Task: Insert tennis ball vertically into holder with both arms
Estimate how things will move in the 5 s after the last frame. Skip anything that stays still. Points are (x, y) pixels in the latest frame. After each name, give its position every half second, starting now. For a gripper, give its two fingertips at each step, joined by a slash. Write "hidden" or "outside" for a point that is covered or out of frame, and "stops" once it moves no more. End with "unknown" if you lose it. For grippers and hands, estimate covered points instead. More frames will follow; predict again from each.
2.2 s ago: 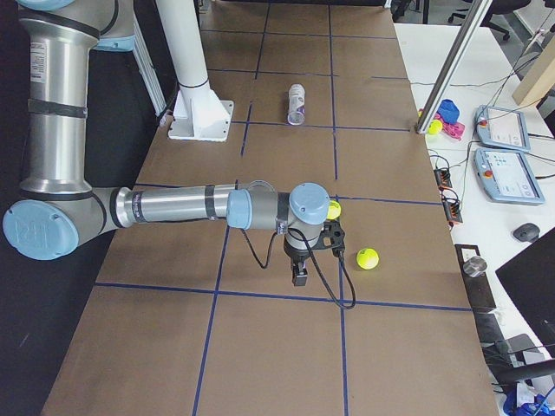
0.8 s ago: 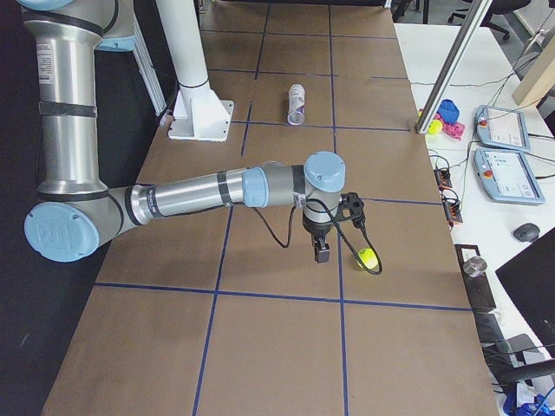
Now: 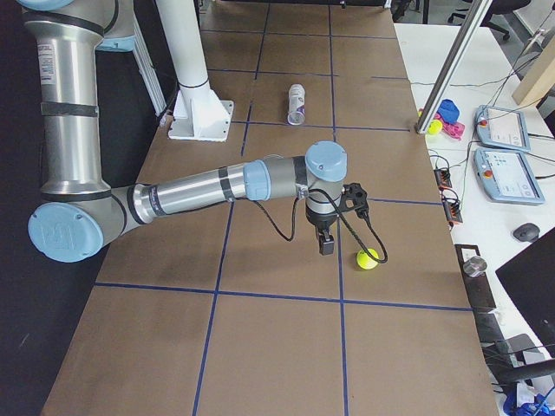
robot's left gripper: (355, 0)/(344, 9) (356, 28)/(341, 36) (339, 60)/(321, 66) (320, 81)/(301, 87) (308, 98)/(289, 101) (307, 104)/(288, 107) (301, 108)/(282, 110) (300, 113)/(281, 114) (301, 114)/(283, 116) stops

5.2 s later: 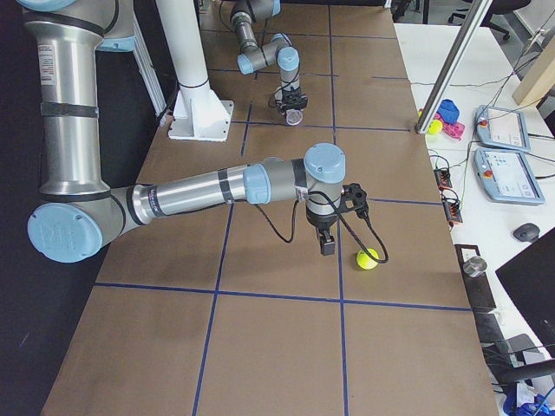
clear tennis ball can: (294, 104) (308, 85) (314, 75) (314, 77) (309, 89) (307, 96) (307, 99) stops
robot's left gripper: (300, 114)/(286, 117) (318, 93)/(305, 96) (332, 77)/(318, 80) (328, 72)/(313, 74) (321, 83)/(305, 85) (317, 92)/(302, 95) stops
robot's right gripper: (316, 224)/(325, 251) (317, 223)/(325, 250) (317, 222)/(326, 250) (317, 222)/(326, 249) (317, 222)/(326, 249) (317, 222)/(326, 249) (317, 222)/(326, 249) (323, 211)/(332, 238) (331, 188)/(340, 211) (335, 187)/(345, 207) (333, 194)/(343, 213)

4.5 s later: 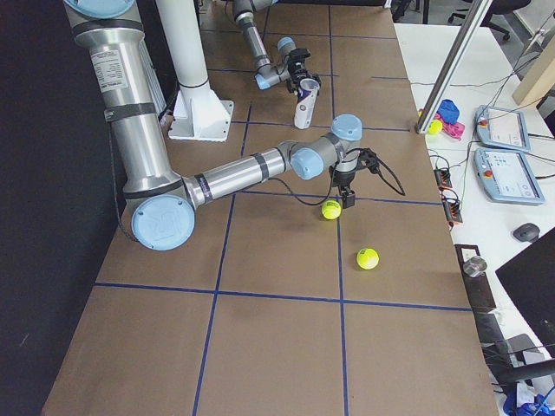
yellow tennis ball: (331, 210) (331, 210) (331, 210) (332, 207) (331, 172) (327, 122) (320, 96) (311, 82) (307, 73) (310, 75) (307, 97)
robot's right gripper: (335, 187)/(345, 207) (333, 194)/(343, 213) (328, 199)/(337, 216) (327, 203)/(334, 217) (336, 173)/(343, 186) (330, 118)/(333, 130) (312, 85)/(313, 96) (305, 72)/(304, 83) (307, 71)/(306, 81) stops

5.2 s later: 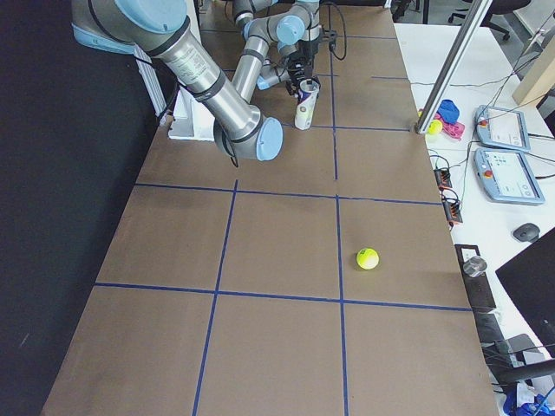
yellow tennis ball: (368, 258) (368, 258) (368, 258) (368, 258) (368, 258) (368, 258) (368, 258) (370, 256) (376, 248) (373, 208) (364, 151)
robot's right gripper: (311, 70)/(309, 84) (314, 72)/(314, 87) (339, 104)/(345, 120) (359, 159)/(373, 177) (369, 221)/(386, 242) (362, 240)/(379, 261) (356, 246)/(372, 265) (356, 254)/(371, 271) (363, 252)/(374, 264) (371, 212)/(381, 225) (355, 148)/(361, 162)

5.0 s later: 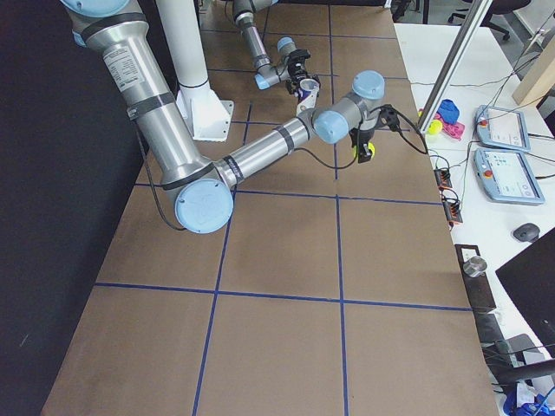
yellow tennis ball: (364, 151) (332, 107) (311, 75) (314, 68) (311, 85) (307, 102) (306, 108) stops
robot's left gripper: (317, 97)/(302, 100) (318, 96)/(302, 100) (318, 96)/(302, 100) (318, 96)/(302, 100) (318, 97)/(302, 100) (318, 97)/(302, 100) (318, 96)/(302, 100) (320, 88)/(302, 93) (324, 73)/(304, 78) (339, 65)/(321, 73) (357, 53)/(342, 62)
robot's right gripper: (355, 148)/(361, 162) (316, 88)/(319, 100) (303, 73)/(305, 83) (308, 68)/(309, 77) (305, 70)/(307, 80) (303, 67)/(306, 81) (305, 68)/(308, 81) (318, 79)/(324, 93) (337, 103)/(346, 117) (353, 141)/(366, 158) (361, 188)/(375, 210)

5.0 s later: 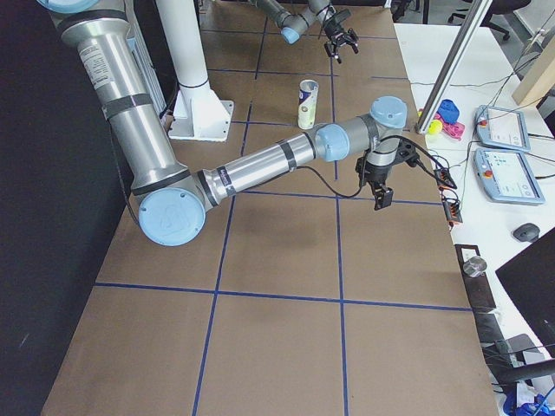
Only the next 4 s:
robot's left gripper: (357, 53)/(342, 62) (367, 34)/(355, 44) (363, 23)/(353, 32) outside/(345, 7) outside outside stops
robot's right gripper: (361, 188)/(375, 210) (333, 237)/(343, 265) (308, 256)/(314, 286) (302, 255)/(306, 285) (303, 254)/(307, 284) (301, 254)/(306, 284) (297, 261)/(300, 291) (291, 265)/(294, 296) (293, 265)/(296, 295)

